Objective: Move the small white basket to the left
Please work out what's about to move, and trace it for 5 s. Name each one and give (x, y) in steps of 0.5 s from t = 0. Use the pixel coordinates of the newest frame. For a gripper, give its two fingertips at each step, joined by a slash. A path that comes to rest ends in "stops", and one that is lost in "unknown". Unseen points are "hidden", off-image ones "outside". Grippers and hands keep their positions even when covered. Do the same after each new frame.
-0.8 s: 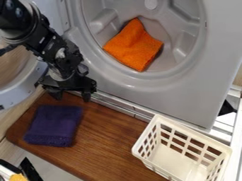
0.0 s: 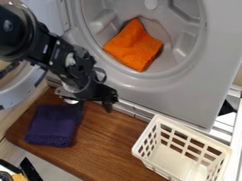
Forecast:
small white basket: (182, 153) (182, 153) (182, 153) (181, 153) (177, 149) (173, 146) (158, 136) (128, 117) (116, 118) (110, 123) (109, 125)
black robot gripper: (79, 110)/(109, 112) (109, 122)/(137, 128) (128, 134)/(154, 143) (131, 142)/(148, 150) (130, 138)/(144, 144) (129, 134)/(139, 139) (118, 127)/(125, 130) (89, 113)/(97, 116) (78, 117)/(86, 120) (71, 123)/(82, 126) (65, 122)/(88, 126)

